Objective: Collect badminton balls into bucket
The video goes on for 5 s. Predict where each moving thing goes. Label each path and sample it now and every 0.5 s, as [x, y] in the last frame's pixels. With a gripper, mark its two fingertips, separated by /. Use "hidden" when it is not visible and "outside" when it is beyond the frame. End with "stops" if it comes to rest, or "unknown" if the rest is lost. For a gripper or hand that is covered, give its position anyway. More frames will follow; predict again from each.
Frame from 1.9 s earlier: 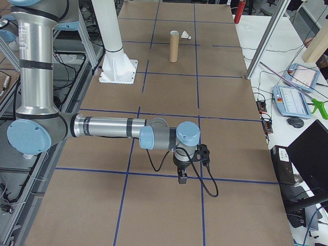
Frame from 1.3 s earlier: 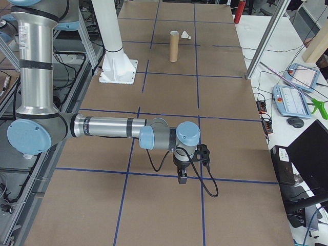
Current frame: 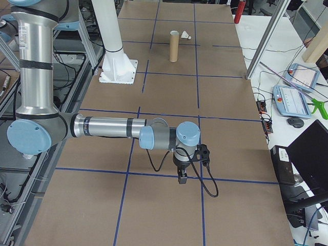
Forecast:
white shuttlecock: [186, 35] [186, 35] [186, 35] [186, 35] [186, 35] [185, 35] [185, 35] [185, 34] [187, 26] [189, 18] [186, 18]
right gripper: outside outside [187, 22]/[192, 20] [182, 28]/[188, 26] [182, 31]/[187, 29] [184, 32]/[188, 30] [184, 31]/[187, 31] [185, 30]/[186, 30] [187, 22]/[188, 22] [189, 14]/[190, 13] [186, 15]/[188, 14]

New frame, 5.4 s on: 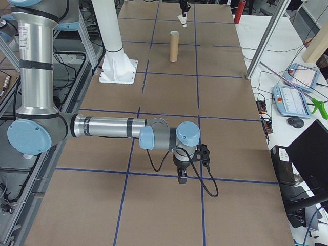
white shuttlecock: [182, 20] [178, 23] [175, 26] [175, 32] stops
right gripper: [183, 17]/[185, 16] [179, 21]/[181, 20] [176, 24]/[178, 23] [177, 27]/[179, 25] [182, 23]/[184, 21] [191, 14]/[193, 12] outside outside outside outside outside

